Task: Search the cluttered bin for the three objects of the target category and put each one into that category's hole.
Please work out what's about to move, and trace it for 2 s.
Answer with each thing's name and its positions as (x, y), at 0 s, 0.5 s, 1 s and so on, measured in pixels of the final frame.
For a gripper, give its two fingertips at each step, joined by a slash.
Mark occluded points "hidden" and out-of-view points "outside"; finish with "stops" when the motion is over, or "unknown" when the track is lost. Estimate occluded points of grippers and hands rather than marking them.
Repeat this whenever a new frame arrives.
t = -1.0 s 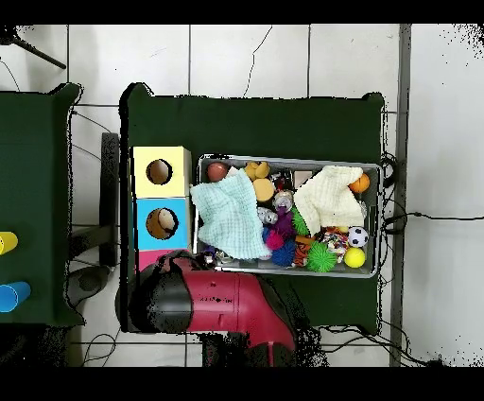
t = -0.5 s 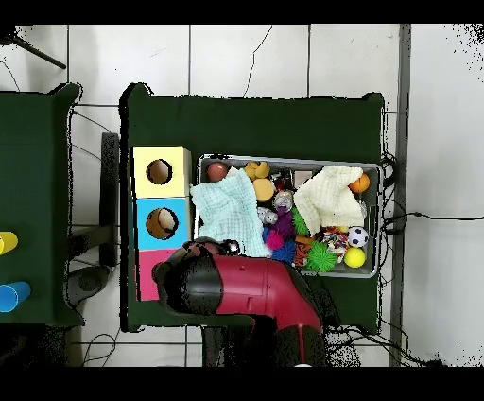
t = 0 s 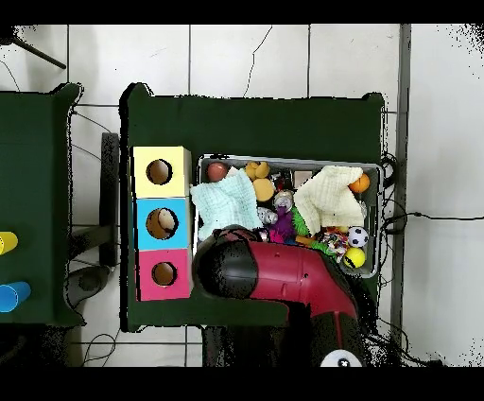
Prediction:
gripper: (241, 231)/(258, 230) (255, 208)/(272, 208) (261, 190)/(278, 190) (269, 180)/(288, 179) (271, 169)/(290, 168)

